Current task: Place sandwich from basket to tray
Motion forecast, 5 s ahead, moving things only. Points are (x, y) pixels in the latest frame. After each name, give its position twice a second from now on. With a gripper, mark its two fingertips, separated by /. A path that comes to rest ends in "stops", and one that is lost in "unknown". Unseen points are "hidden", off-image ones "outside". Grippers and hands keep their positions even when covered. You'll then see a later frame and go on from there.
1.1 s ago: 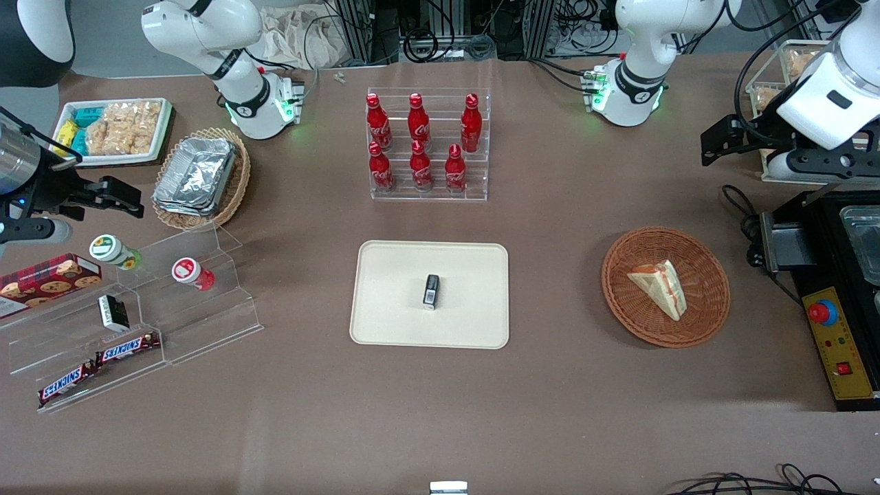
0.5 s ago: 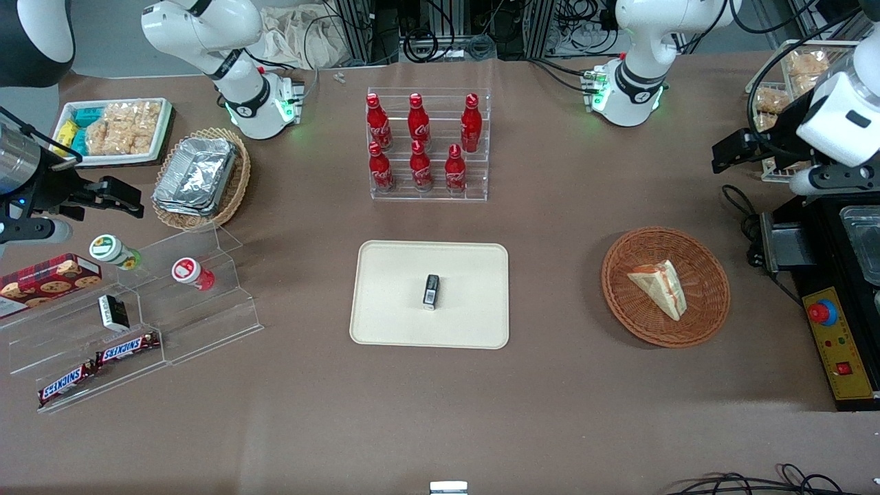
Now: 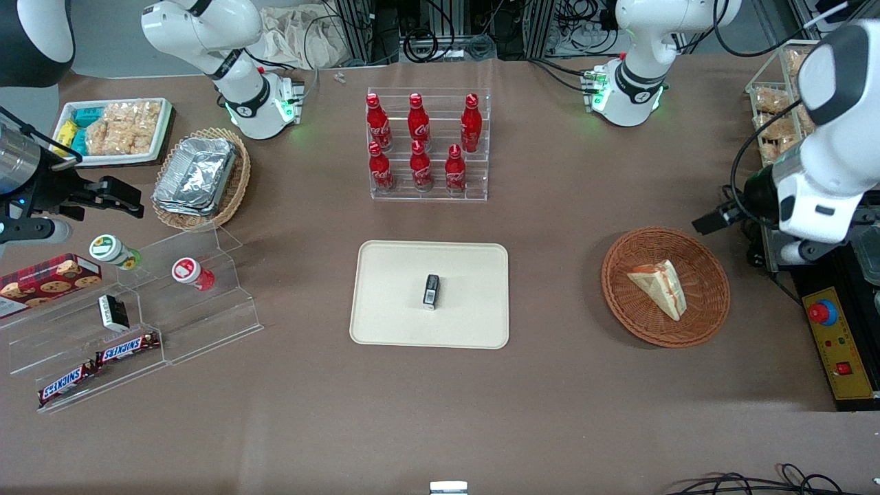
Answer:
triangular wrapped sandwich: (661, 287) (661, 287) (664, 288) (656, 280) (588, 254) (492, 275) (491, 280) stops
right gripper: (693, 223)/(700, 232) (663, 269)/(670, 280) (651, 286)/(659, 297) (644, 273)/(653, 285) (576, 242)/(586, 251) (485, 280)/(499, 282) (483, 286)/(498, 289) (486, 289)/(501, 293) (591, 229)/(600, 241) (697, 170)/(700, 189) (756, 136)/(756, 159)

